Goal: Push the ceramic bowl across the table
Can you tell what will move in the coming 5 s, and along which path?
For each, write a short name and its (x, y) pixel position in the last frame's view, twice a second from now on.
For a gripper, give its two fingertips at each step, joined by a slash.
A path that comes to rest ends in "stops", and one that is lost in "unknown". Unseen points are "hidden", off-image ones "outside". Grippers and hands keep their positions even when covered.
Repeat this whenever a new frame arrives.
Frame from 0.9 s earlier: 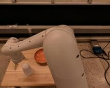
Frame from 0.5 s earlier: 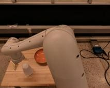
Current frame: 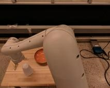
robot's right gripper: (15, 70)/(27, 61) (15, 70)/(27, 61) (15, 70)/(27, 61) (15, 70)/(27, 61) (20, 67)/(32, 58) (33, 60)/(44, 53) (39, 59)/(49, 54) (39, 59)/(49, 54) (40, 57)/(49, 53) (38, 56)/(47, 51) (36, 55)/(45, 50)

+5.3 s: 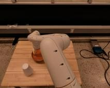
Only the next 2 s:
orange ceramic bowl: (40, 55) (37, 54) (33, 54) (30, 54) (30, 54)
robot's right gripper: (34, 54)/(43, 50) (31, 55)/(40, 50) (27, 56)/(36, 50) (24, 56)/(33, 50) (23, 55)/(32, 50)

